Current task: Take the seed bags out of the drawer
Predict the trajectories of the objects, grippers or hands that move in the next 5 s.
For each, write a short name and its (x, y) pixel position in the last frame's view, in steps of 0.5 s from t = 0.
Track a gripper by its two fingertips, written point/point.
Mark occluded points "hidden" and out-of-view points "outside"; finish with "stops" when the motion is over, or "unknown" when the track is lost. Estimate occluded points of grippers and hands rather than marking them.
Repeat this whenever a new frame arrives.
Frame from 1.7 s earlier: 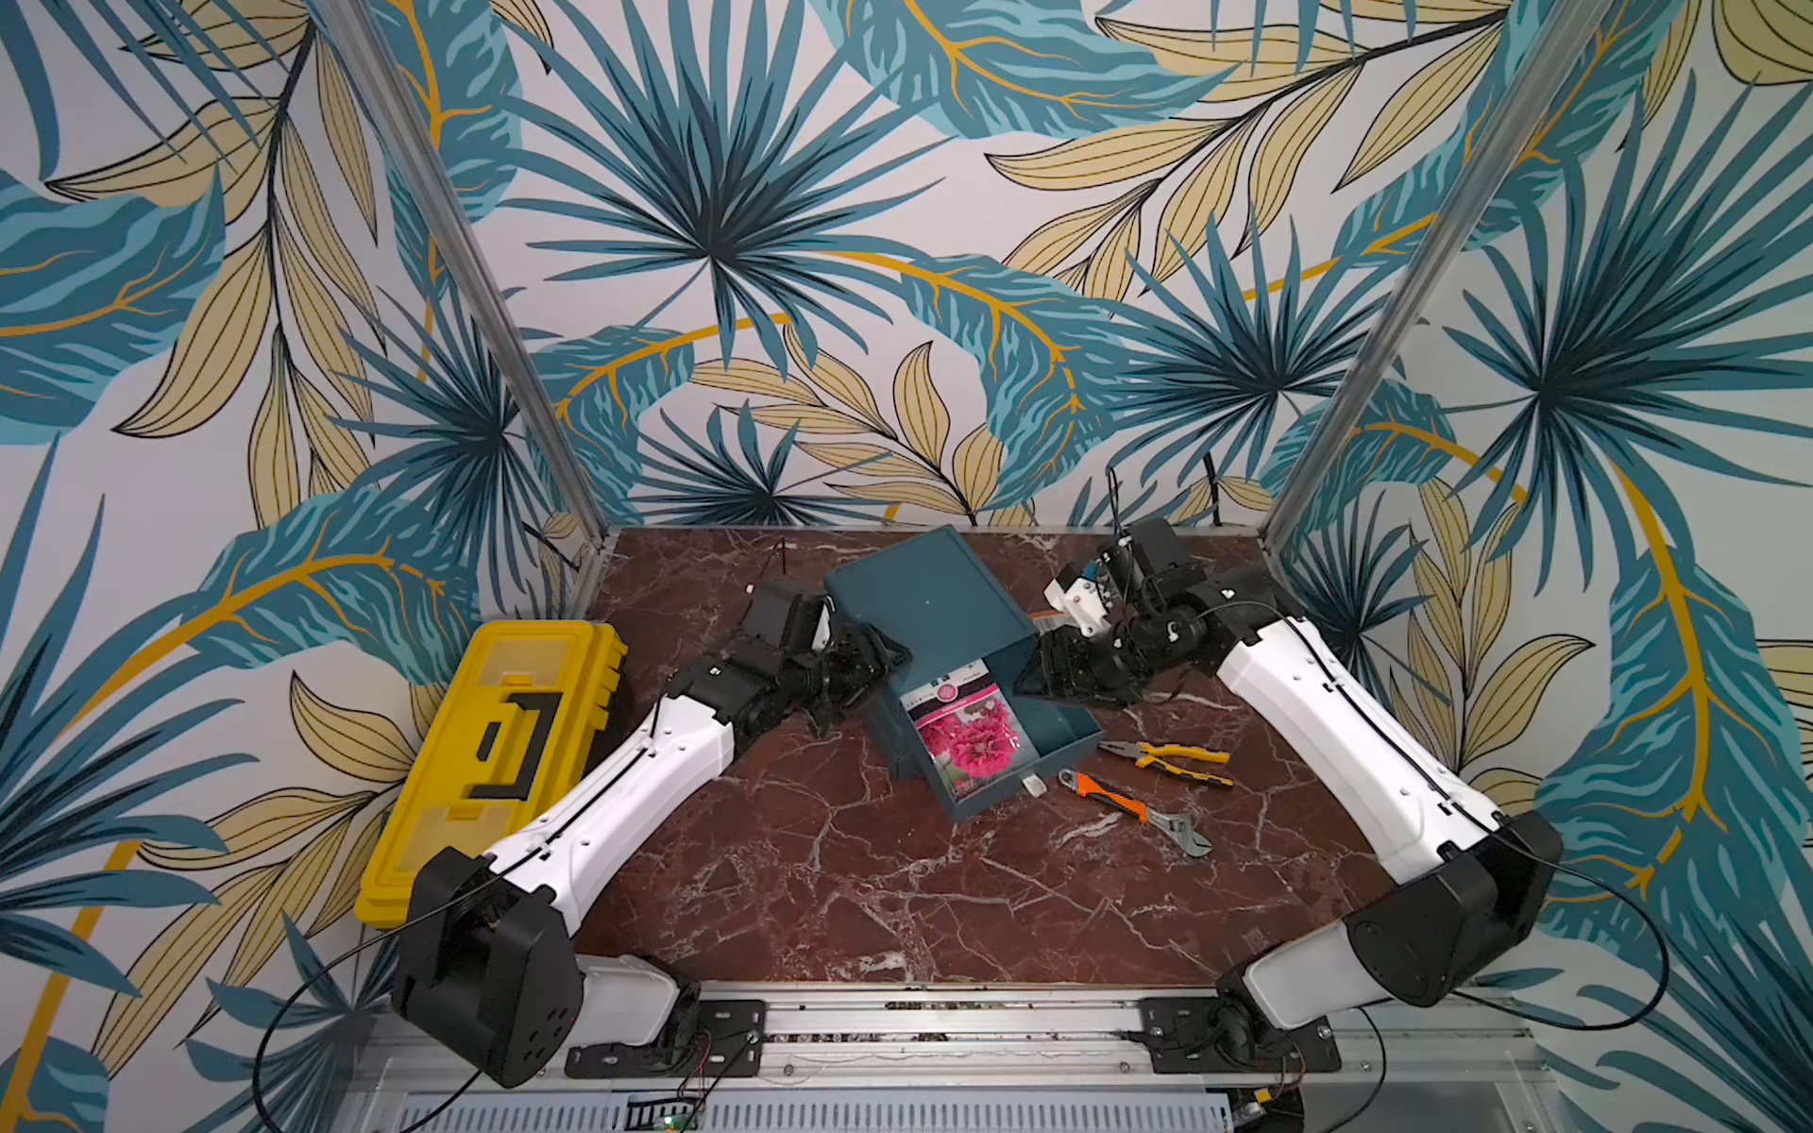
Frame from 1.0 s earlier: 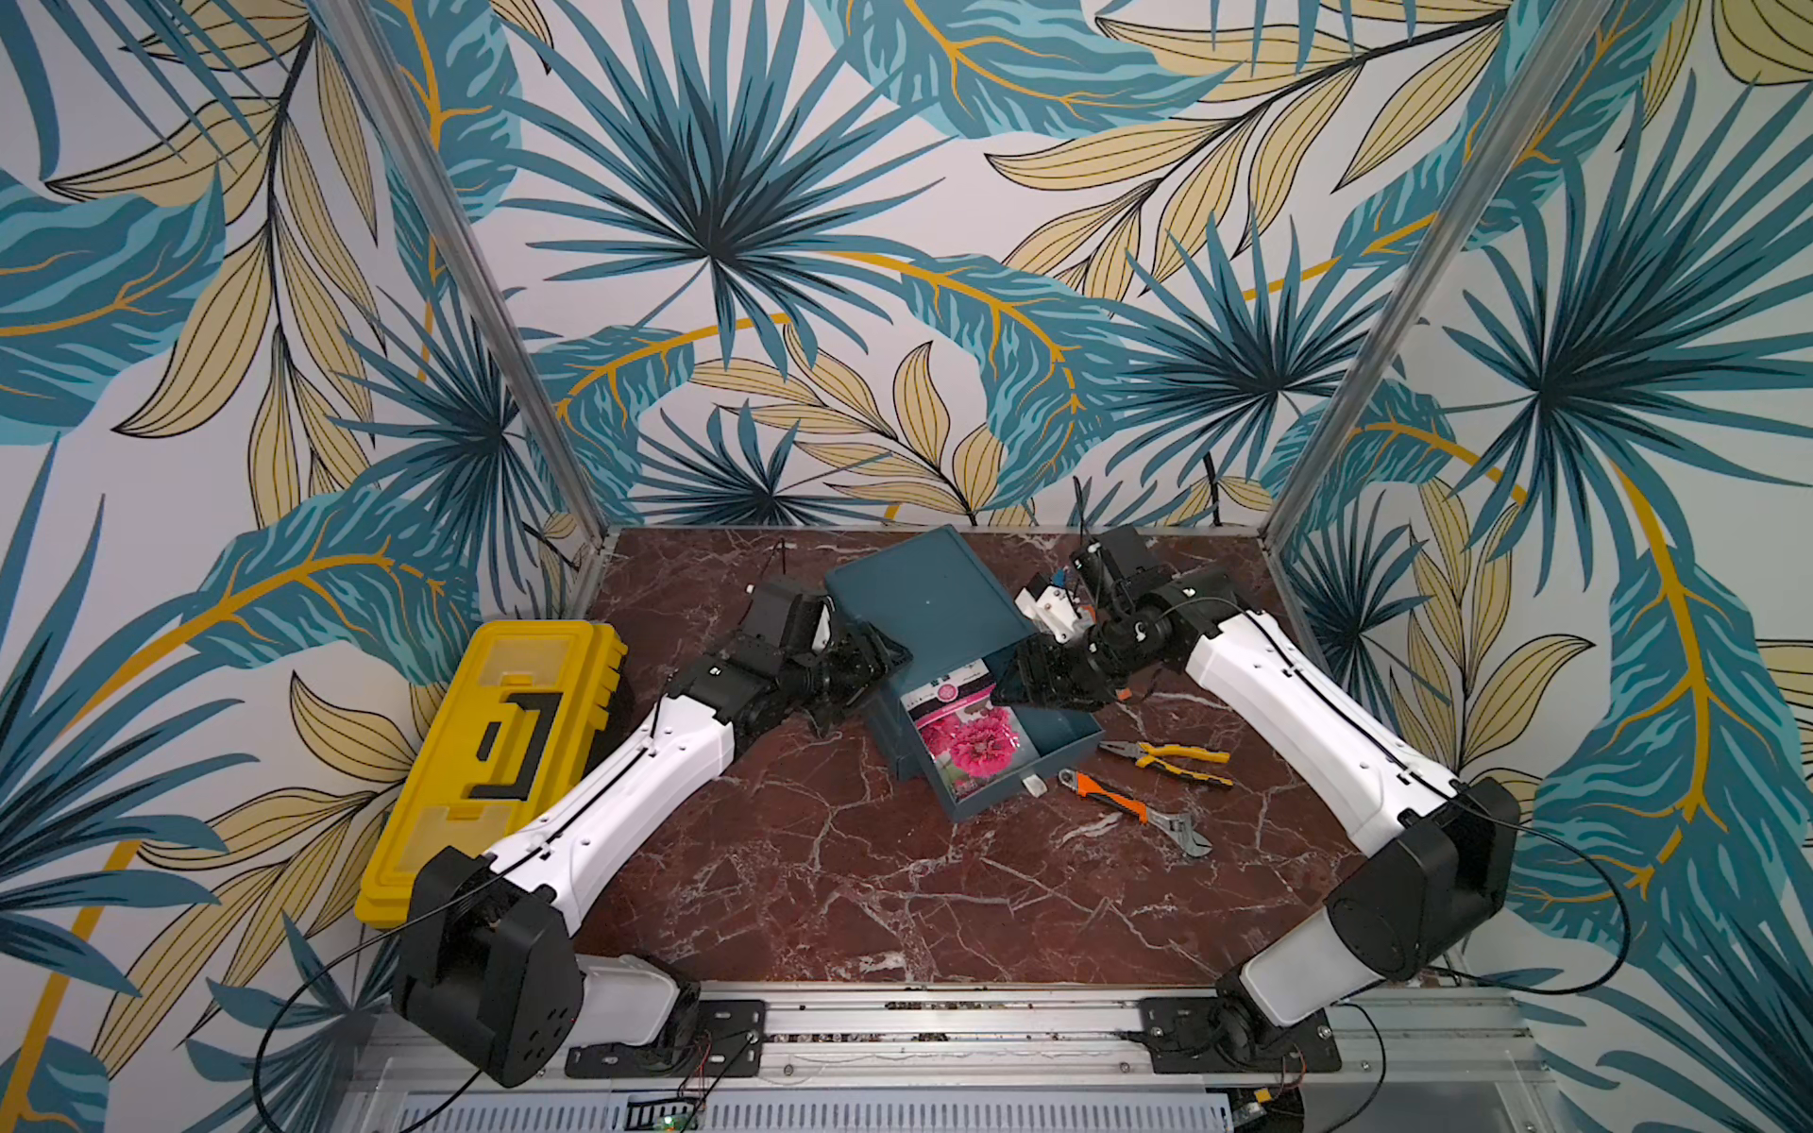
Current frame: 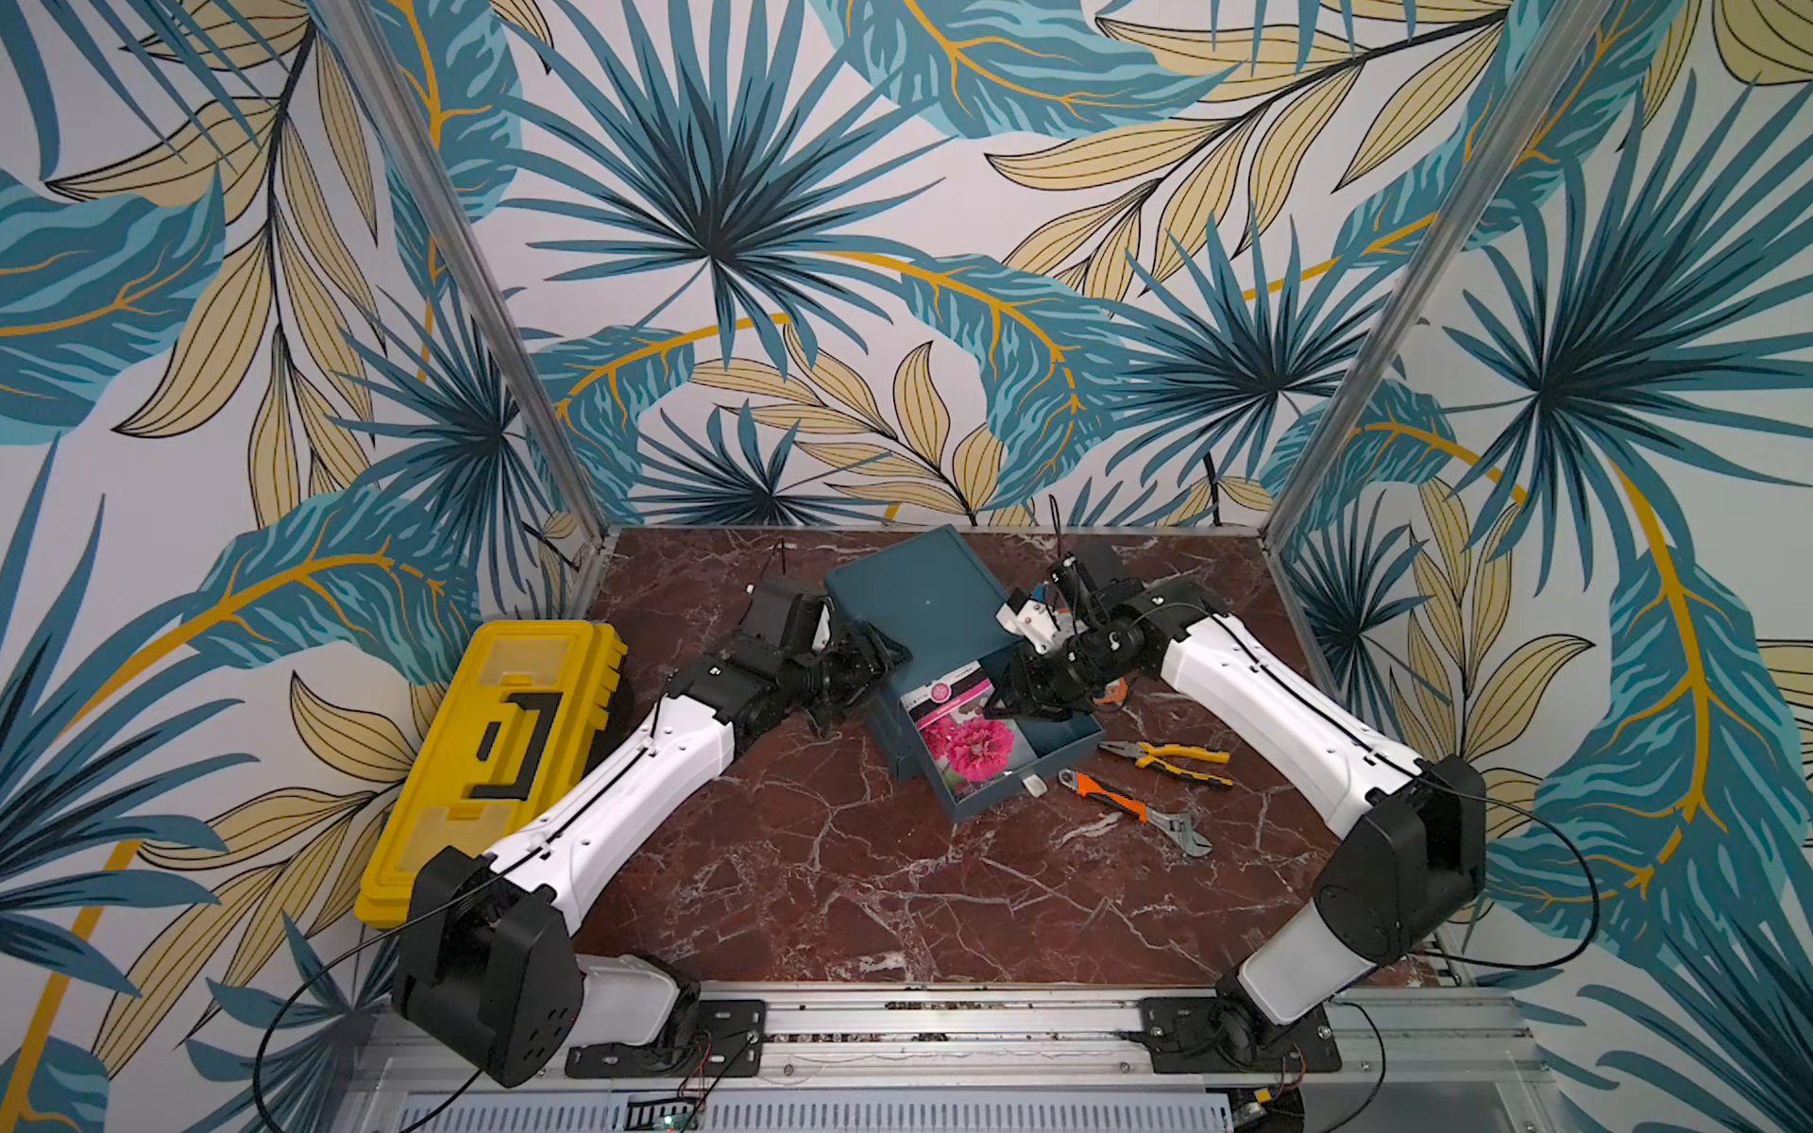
pink flower seed bag: (966, 728) (964, 726) (979, 721) (1018, 698) (1069, 647) (1128, 586) (1079, 620) (1079, 646) stops
robot's right gripper: (986, 714)/(997, 715) (989, 701)/(990, 701) (1005, 698)/(1006, 698) (1040, 701)/(1041, 702) (1118, 611)/(1119, 612) (1149, 574)/(1149, 575) (1099, 609)/(1099, 610) (1101, 635)/(1115, 643) (1132, 616)/(1170, 634) (1154, 668)/(1184, 685) (1101, 775)/(1113, 779)

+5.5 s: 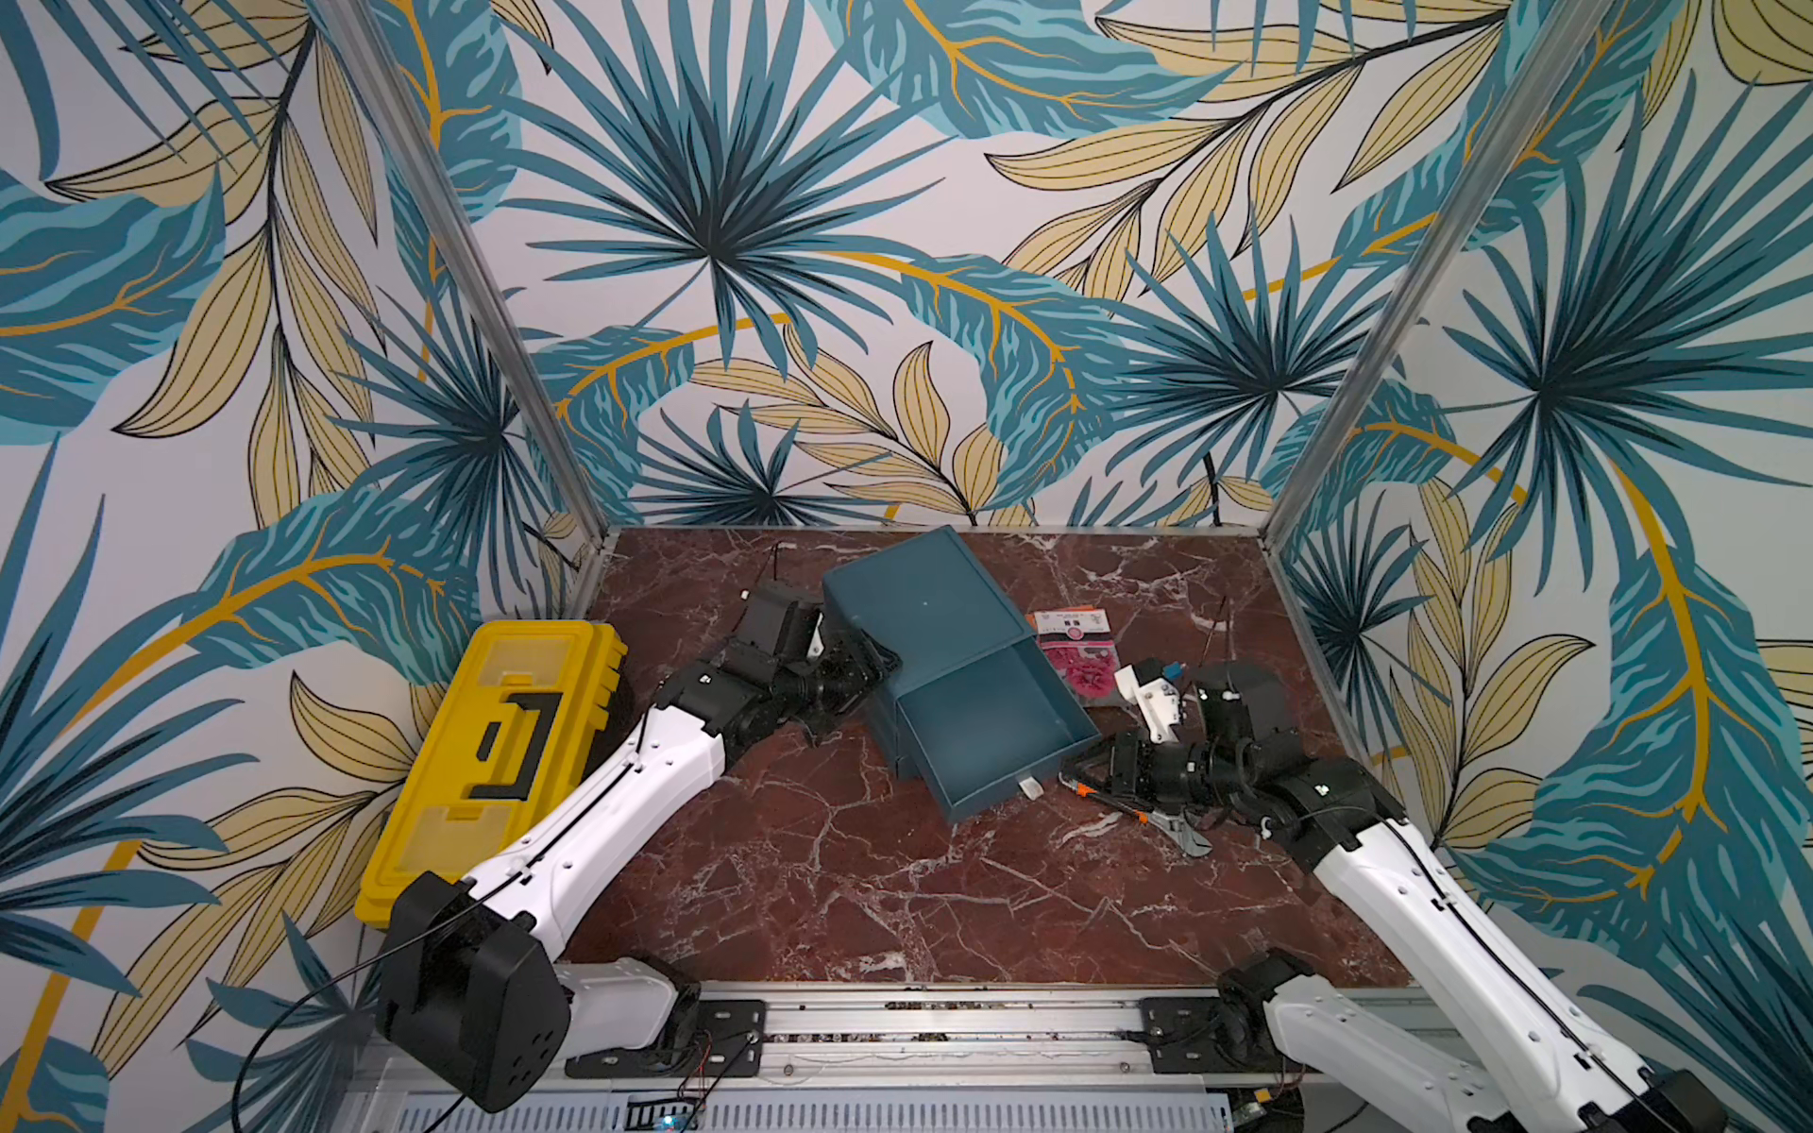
teal top drawer: (997, 725) (973, 687) (949, 649) (932, 626) stops
teal middle drawer: hidden hidden (929, 660) (929, 660) (929, 660) (929, 660) (929, 660) (929, 660) (952, 693) (975, 727) (985, 742)
robot's right gripper: (1063, 766)/(1071, 770) (1045, 739)/(1052, 743) (1008, 699)/(1012, 701) (980, 676)/(982, 678) (981, 676)/(983, 678) (985, 728)/(1002, 744) (965, 711)/(980, 729) (963, 708)/(970, 719) (967, 712)/(967, 713) (1013, 764)/(1014, 765) (1033, 798)/(1034, 799)

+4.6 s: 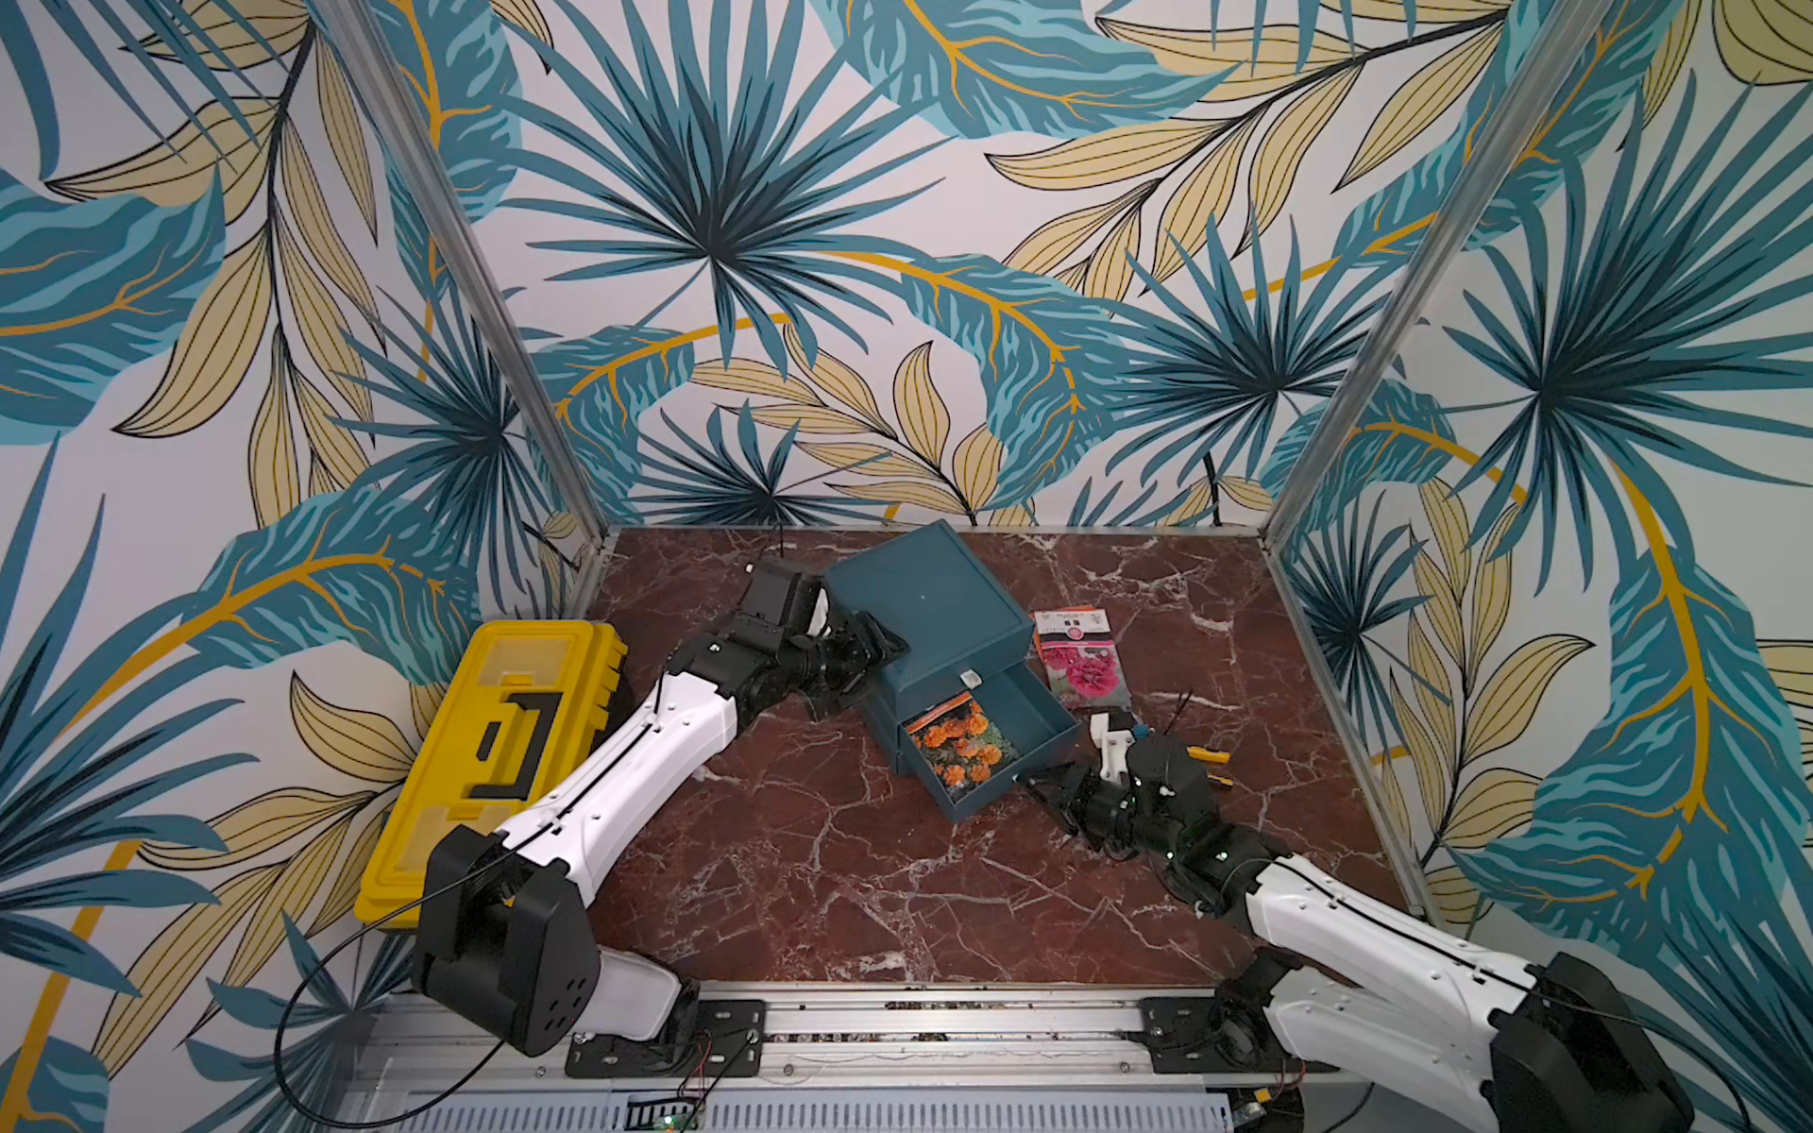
robot's right gripper: (1021, 778)/(1022, 779) (1032, 798)/(1034, 800) (1041, 807)/(1062, 829) (1040, 759)/(1075, 767) (995, 755)/(1030, 753) (979, 749)/(1014, 745) (971, 741)/(1007, 737) (971, 737)/(1005, 734) stops

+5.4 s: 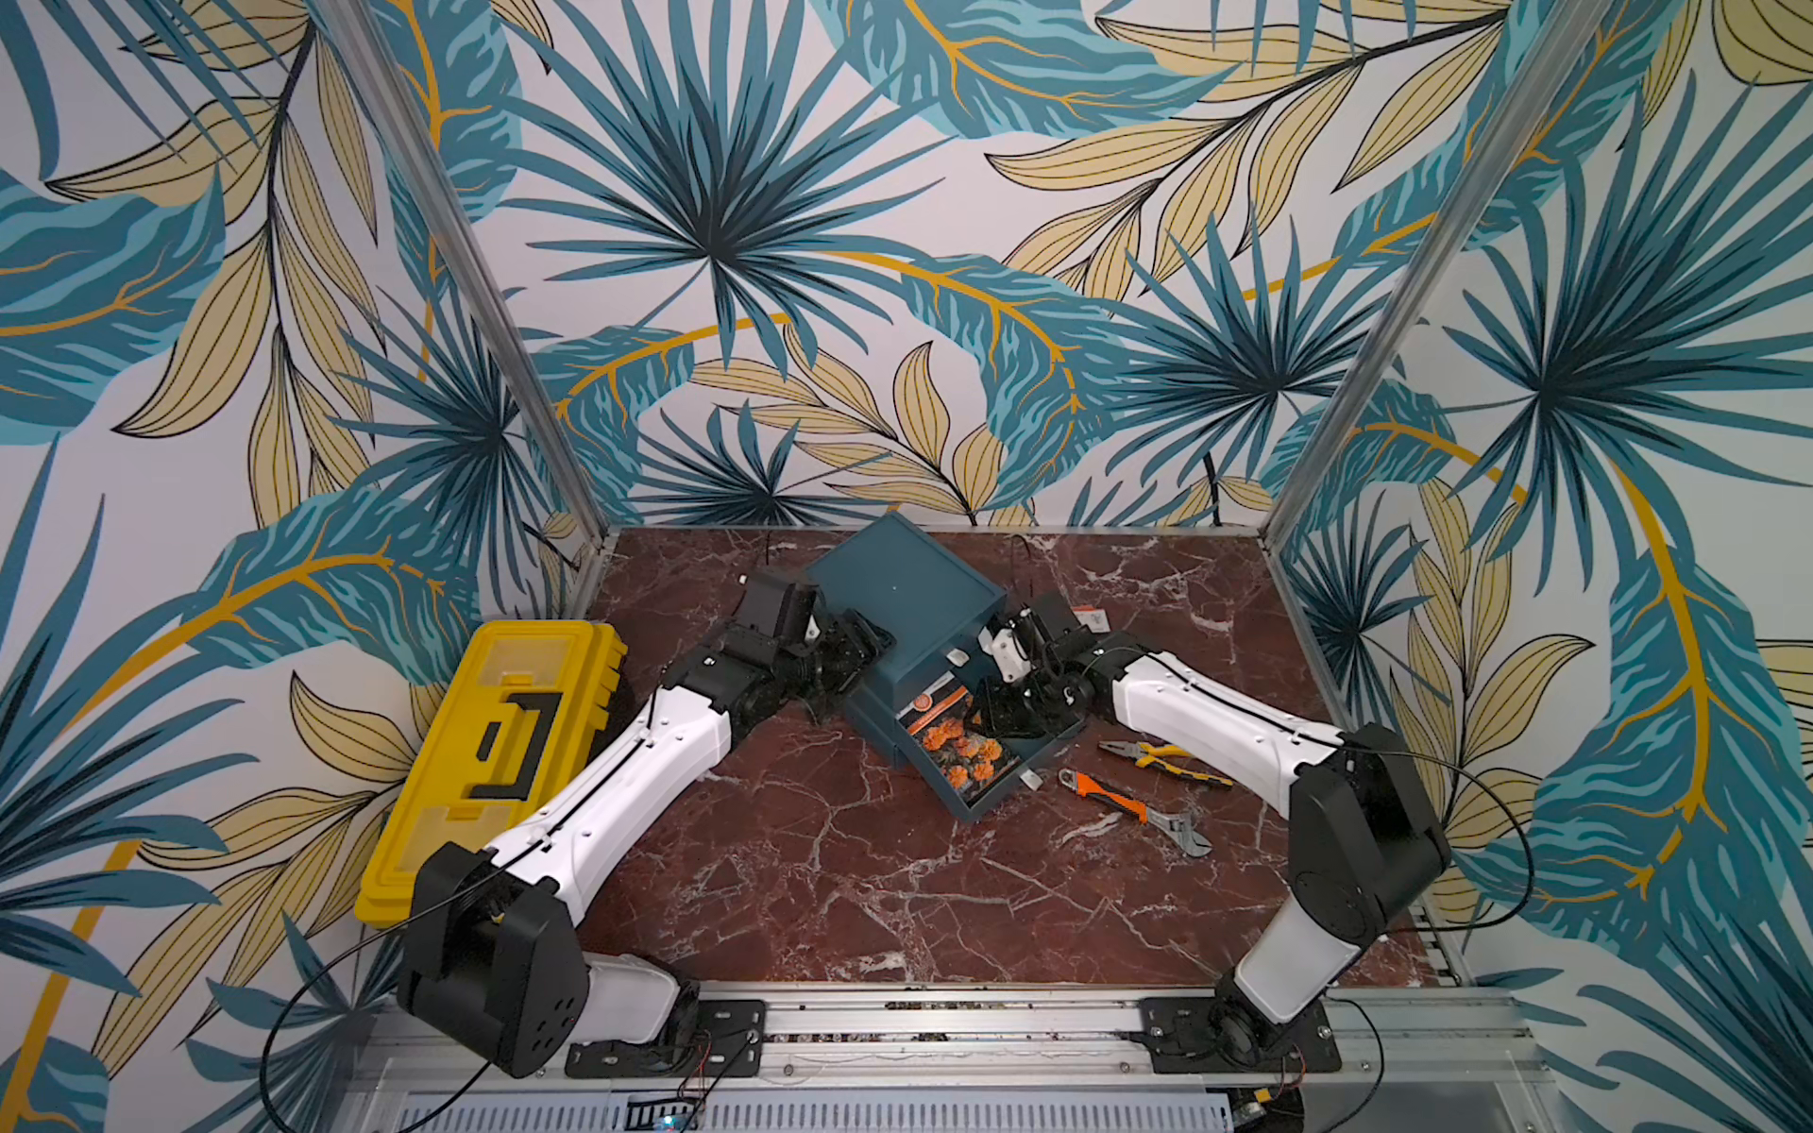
orange flower seed bag: (957, 736) (952, 734) (960, 731) (969, 736) (974, 729) (991, 715) (1024, 689) (1057, 664) (1079, 654) stops
robot's right gripper: (964, 725)/(983, 725) (966, 717)/(968, 717) (981, 707)/(984, 708) (992, 724)/(1003, 727) (999, 722)/(1000, 722) (1057, 700)/(1058, 700) (1154, 660)/(1155, 660) (1124, 627)/(1125, 628) (1108, 644)/(1109, 644) (1109, 655)/(1126, 661) (1121, 618)/(1154, 631)

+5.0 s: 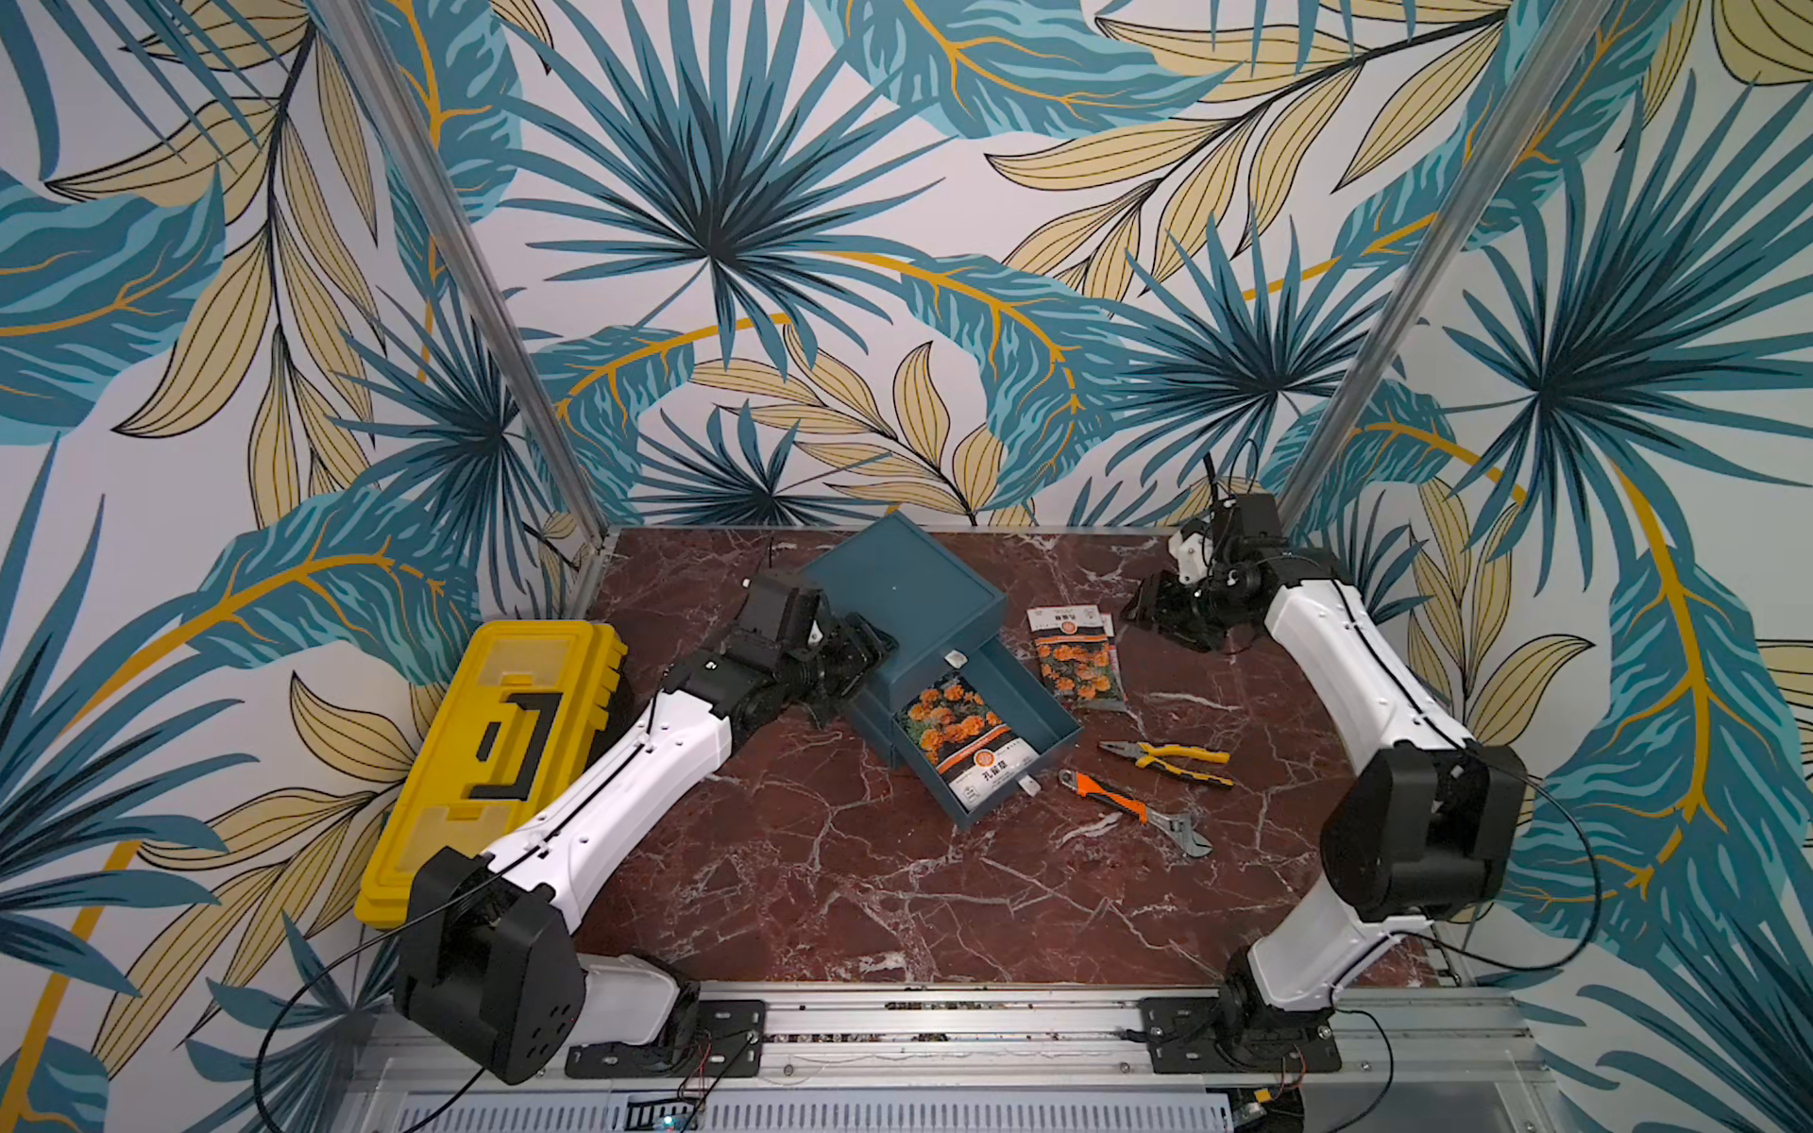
orange flower seed bag: (969, 742) (969, 742) (969, 742) (969, 742) (969, 742) (960, 742) (971, 735) (1012, 731) (1102, 677) (1102, 617) (1071, 640)
robot's right gripper: (1121, 618)/(1154, 631) (1031, 682)/(1063, 686) (1001, 713)/(1034, 714) (983, 716)/(1018, 716) (973, 720)/(1003, 721) (974, 718)/(982, 719) (974, 702)/(975, 702) (1021, 703)/(1022, 703) (1134, 649)/(1135, 649) (1126, 594)/(1127, 595) (1099, 616)/(1100, 616)

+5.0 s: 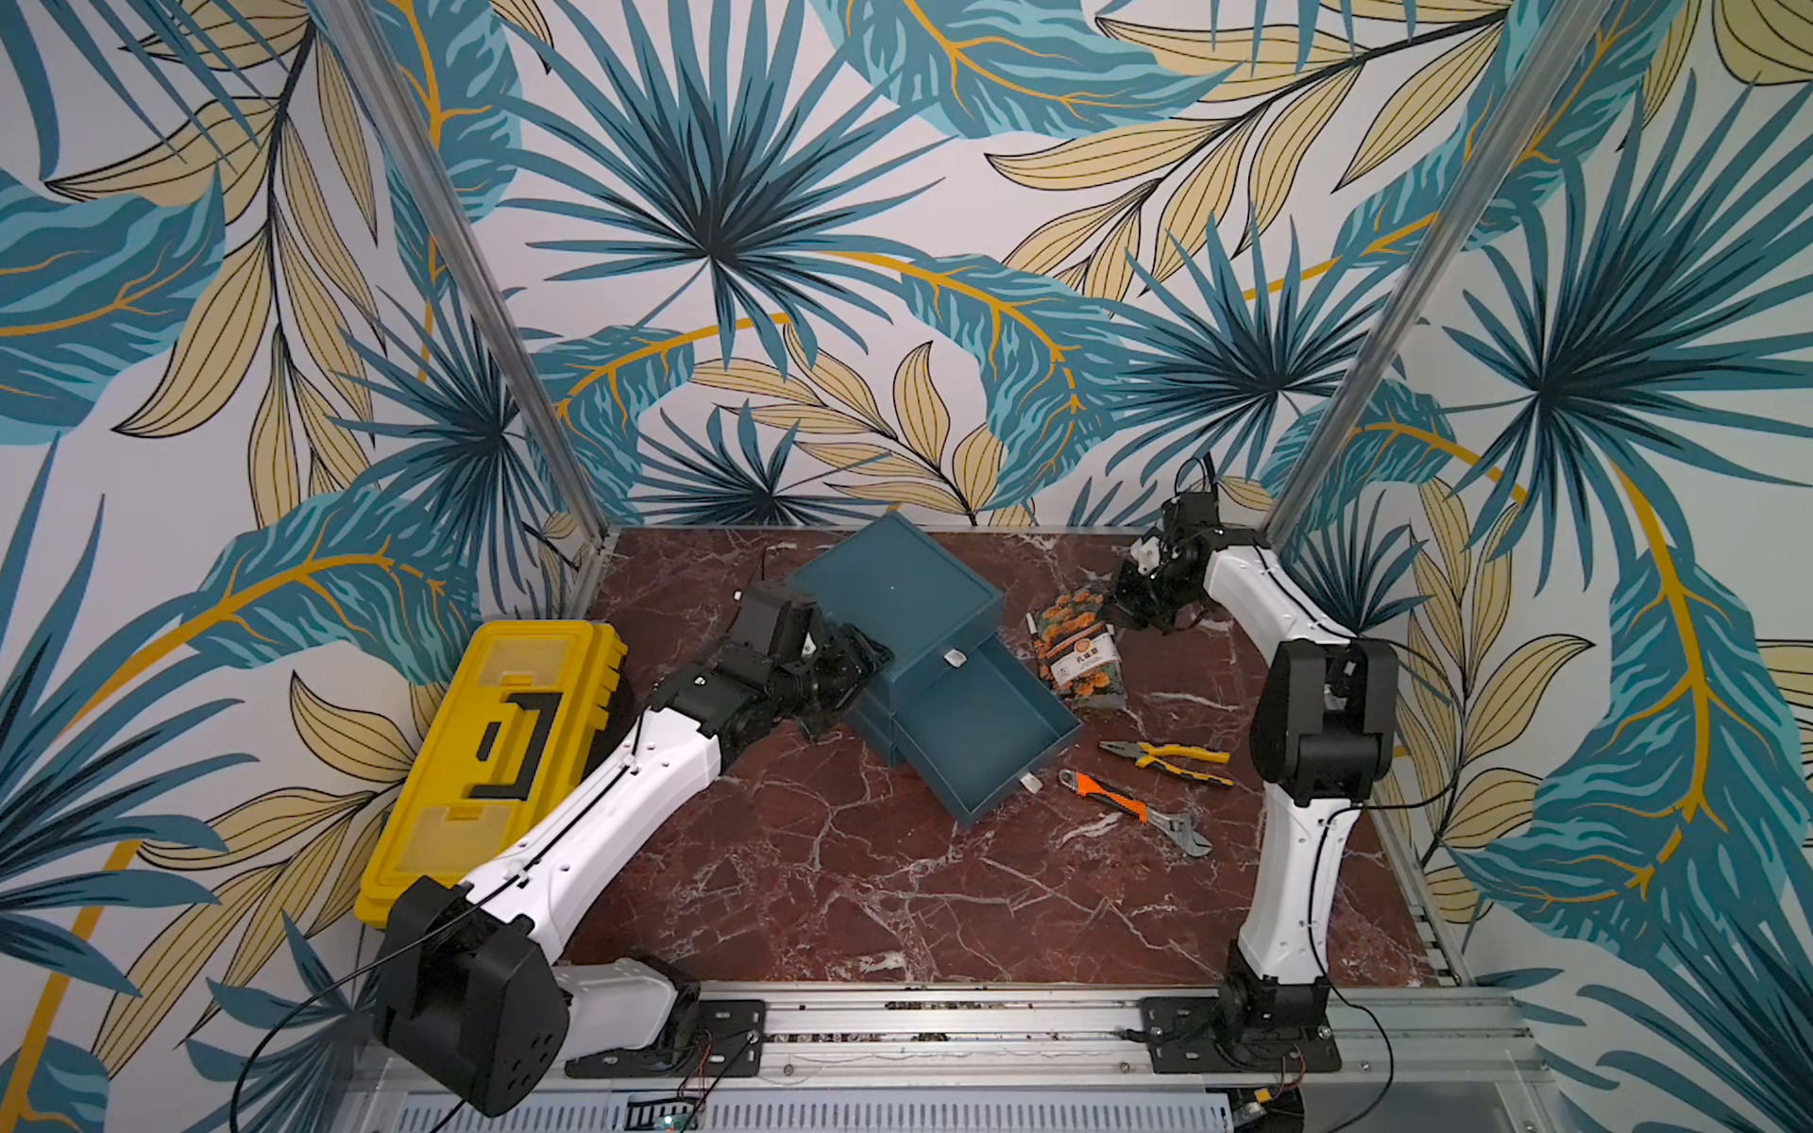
teal middle drawer: (983, 731) (983, 731) (983, 731) (983, 731) (984, 730) (981, 721) (960, 697) (938, 674) (904, 640) stops
robot's right gripper: (1099, 616)/(1100, 616) (1099, 647)/(1104, 651) (1106, 641)/(1129, 655) (1126, 680)/(1141, 693) (1090, 775)/(1090, 775) (1065, 762)/(1065, 762) (1046, 723)/(1046, 724) (996, 708)/(997, 709) (960, 678)/(960, 678) (968, 681)/(969, 682) (1025, 627)/(1029, 633)

